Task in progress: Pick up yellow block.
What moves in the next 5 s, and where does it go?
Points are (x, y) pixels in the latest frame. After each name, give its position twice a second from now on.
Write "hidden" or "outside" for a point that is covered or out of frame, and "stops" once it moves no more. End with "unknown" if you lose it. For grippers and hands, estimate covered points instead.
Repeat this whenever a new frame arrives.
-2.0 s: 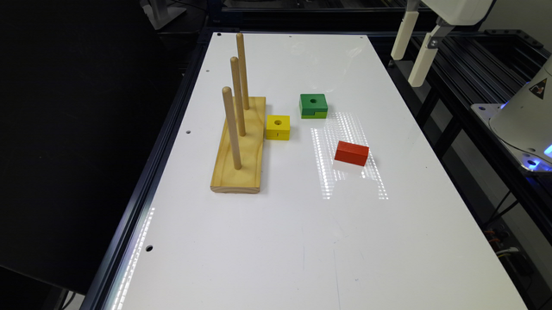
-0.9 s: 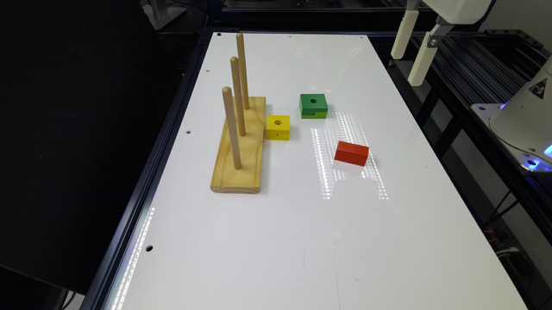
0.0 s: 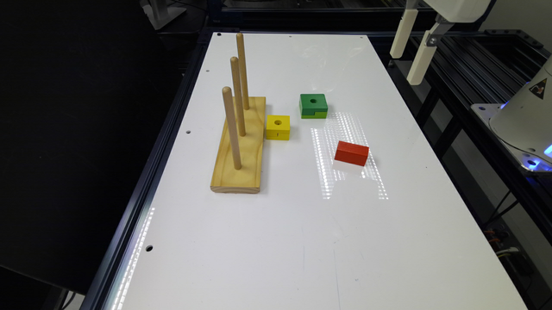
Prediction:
gripper: (400, 63) (399, 62) (392, 58) (372, 62) (362, 62) (353, 61) (337, 62) (329, 62) (315, 60) (304, 61) (304, 58)

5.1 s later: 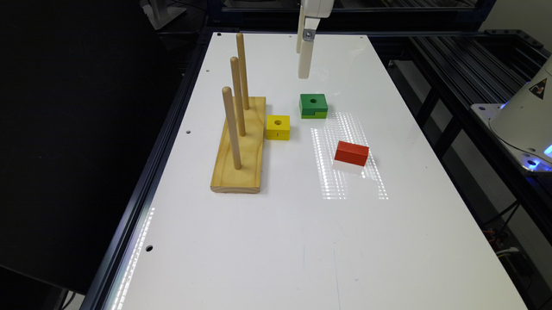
gripper: (304, 58) (303, 58) (296, 72) (294, 81) (290, 90) (283, 97) (281, 112) (280, 114) (280, 126) stops

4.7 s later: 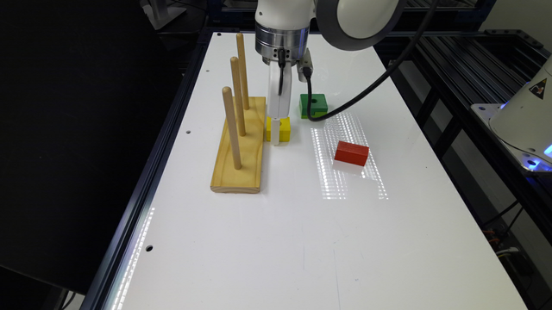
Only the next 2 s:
yellow block: (278, 129) (278, 128) (279, 116) (279, 100) (281, 83)
gripper: (278, 124) (277, 123) (278, 113) (279, 98) (280, 82)

